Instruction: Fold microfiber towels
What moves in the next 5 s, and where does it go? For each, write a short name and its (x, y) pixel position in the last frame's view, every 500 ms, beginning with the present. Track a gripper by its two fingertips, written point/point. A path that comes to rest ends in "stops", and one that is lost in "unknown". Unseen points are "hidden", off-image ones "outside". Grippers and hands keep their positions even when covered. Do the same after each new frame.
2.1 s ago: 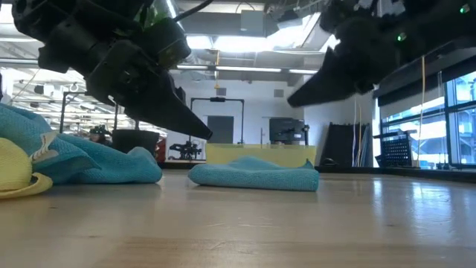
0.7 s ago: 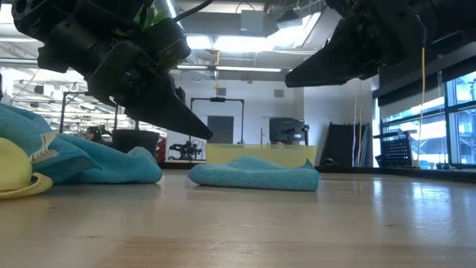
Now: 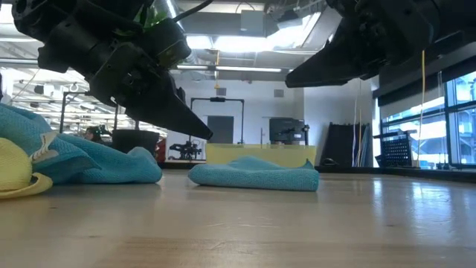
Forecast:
robot's left gripper: (212, 134)/(210, 133) (212, 134)/(210, 133) (216, 124)/(213, 123) (217, 121)/(214, 119) (217, 121)/(213, 119) (219, 116)/(216, 114) (217, 132)/(212, 133) (225, 129)/(218, 129) (215, 144)/(204, 148) (209, 172)/(197, 184) (211, 180)/(200, 196)
robot's right gripper: (289, 71)/(287, 76) (290, 73)/(288, 78) (290, 70)/(288, 74) (290, 71)/(288, 74) (290, 70)/(288, 75) (292, 69)/(289, 73) (299, 82)/(292, 85) (312, 146)/(302, 143) (307, 148)/(294, 139) (308, 187)/(297, 169) (307, 194)/(297, 174)

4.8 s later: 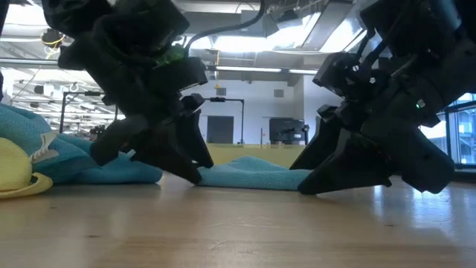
folded teal microfiber towel: (254, 176) (254, 176) (248, 177) (245, 175) (253, 168) (260, 163) (261, 161) (262, 152) (256, 149) (247, 163) (232, 147)
robot's left gripper: (212, 166)/(202, 180) (210, 184)/(198, 199) (197, 195)/(196, 196) (169, 167)/(169, 167) (174, 170)/(174, 170) (171, 107)/(171, 107) (203, 129)/(203, 129) (205, 111)/(205, 111) (185, 117)/(185, 117) (196, 124)/(196, 124) (164, 98)/(164, 98)
robot's right gripper: (306, 192)/(296, 172) (309, 194)/(301, 179) (310, 191)/(309, 190) (344, 180)/(342, 180) (318, 102)/(318, 102) (330, 109)/(329, 109) (312, 142)/(312, 142) (327, 142)/(326, 142) (328, 120)/(328, 120) (299, 142)/(299, 142) (301, 109)/(301, 109)

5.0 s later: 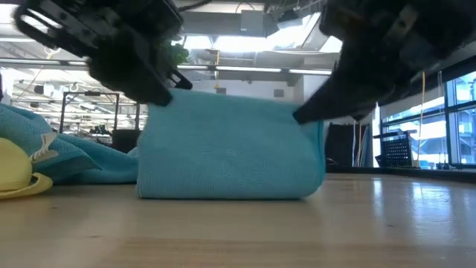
folded teal microfiber towel: (232, 147) (225, 169) (218, 172) (216, 171) (212, 171) stops
robot's left gripper: (164, 98)/(164, 98) (174, 157)/(174, 157) (175, 164)/(174, 163) (196, 147)/(193, 146) (196, 114)/(189, 111) (183, 83)/(171, 77) (193, 83)/(185, 79) (217, 41)/(214, 35) (209, 47)/(205, 41) (206, 53)/(202, 48) (207, 52)/(203, 47)
robot's right gripper: (301, 109)/(301, 109) (273, 150)/(273, 150) (266, 172)/(268, 172) (265, 170)/(268, 171) (262, 167)/(265, 169) (255, 157)/(258, 159) (252, 140)/(259, 146) (266, 87)/(255, 92) (268, 108)/(254, 107) (242, 147)/(232, 131) (230, 193)/(226, 162)

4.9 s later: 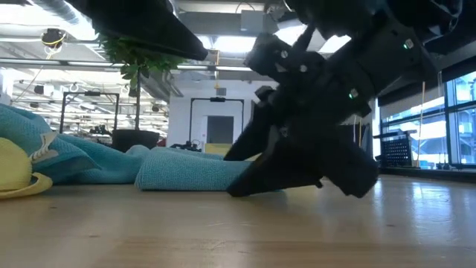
folded teal microfiber towel: (210, 171) (210, 171) (213, 170) (215, 170) (229, 169) (225, 165) (221, 162) (219, 160) (221, 161) (224, 163) (224, 164)
robot's left gripper: (206, 52)/(202, 47) (207, 52)/(203, 47) (207, 52)/(203, 47) (194, 65)/(186, 59) (179, 142)/(158, 155) (193, 140)/(171, 166) (183, 139)/(155, 168) (178, 144)/(152, 173) (180, 169)/(157, 197) (171, 182)/(170, 184) (170, 182)/(170, 182)
robot's right gripper: (233, 186)/(228, 157) (226, 198)/(227, 164) (231, 192)/(231, 177) (231, 186)/(231, 185) (236, 174)/(236, 173) (233, 177)/(233, 176) (229, 164)/(229, 164) (227, 151)/(227, 151) (229, 153)/(230, 153) (232, 155)/(233, 156) (263, 174)/(257, 162)

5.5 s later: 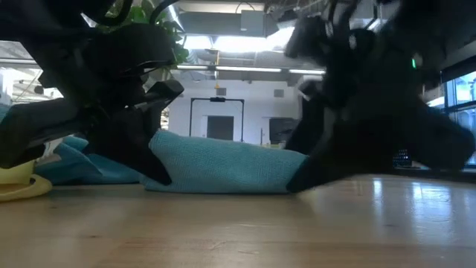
folded teal microfiber towel: (225, 165) (225, 165) (227, 138) (235, 117) (245, 112) (255, 117) (259, 135) (263, 144) stops
robot's left gripper: (173, 180)/(173, 180) (173, 180)/(173, 180) (185, 153)/(185, 153) (217, 93)/(217, 93) (227, 100)/(227, 100) (233, 115)/(233, 115) (238, 128)/(238, 128) (240, 127)/(242, 129) (248, 119)/(251, 120) (251, 109)/(259, 113) (252, 132)/(261, 139)
robot's right gripper: (293, 182)/(283, 158) (294, 188)/(283, 160) (288, 165)/(286, 163) (282, 69)/(282, 68) (277, 97)/(277, 97) (278, 103)/(278, 103) (280, 128)/(280, 128) stops

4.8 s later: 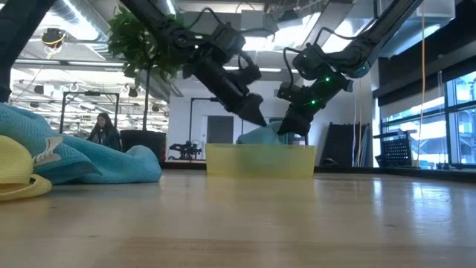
folded teal microfiber towel: (262, 145) (263, 146) (260, 142) (261, 147) (267, 153) (270, 153) (265, 149) (263, 134) (263, 132) (267, 150) (271, 158)
translucent yellow plastic bin: (260, 162) (260, 162) (260, 162) (262, 162) (267, 161) (270, 161) (271, 161) (271, 161) (271, 161) (272, 161) (275, 161)
robot's left gripper: (256, 119)/(264, 125) (245, 137)/(253, 145) (247, 131)/(248, 132) (244, 140)/(244, 140) (249, 147)/(249, 147) (249, 143)/(248, 145) (244, 147)/(244, 149) (242, 114)/(242, 114) (238, 125)/(238, 125) (233, 152)/(233, 152) (235, 148)/(235, 148)
robot's right gripper: (279, 129)/(279, 129) (280, 131)/(280, 130) (279, 127)/(279, 127) (281, 130)/(281, 129) (289, 145)/(289, 144) (288, 148)/(288, 147) (285, 141)/(285, 141) (285, 118)/(285, 118) (287, 118)/(287, 119) (286, 151)/(287, 151) (290, 155)/(290, 155)

